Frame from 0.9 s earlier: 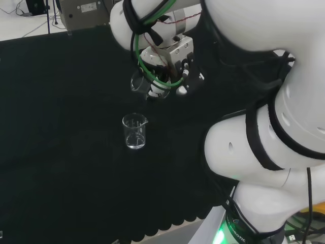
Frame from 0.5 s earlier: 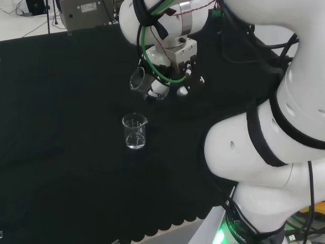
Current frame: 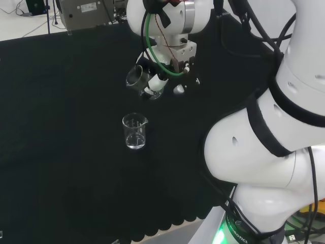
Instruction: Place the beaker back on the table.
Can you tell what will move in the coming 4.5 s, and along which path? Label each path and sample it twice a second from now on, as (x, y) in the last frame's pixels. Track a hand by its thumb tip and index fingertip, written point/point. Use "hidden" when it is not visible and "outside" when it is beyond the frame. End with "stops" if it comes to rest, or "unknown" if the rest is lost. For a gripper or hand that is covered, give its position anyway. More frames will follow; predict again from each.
clear glass beaker: (145, 83) (138, 78) (138, 71) (138, 71) (137, 77) (137, 84) (139, 87) (140, 89) (142, 89) (143, 88)
robot hand: (144, 96)/(138, 71) (137, 90)/(131, 66) (135, 82)/(133, 60) (135, 81)/(134, 60) (136, 85)/(134, 65) (136, 92)/(134, 72) (137, 95)/(135, 75) (138, 97)/(137, 77) (140, 97)/(139, 76) (143, 95)/(137, 72)

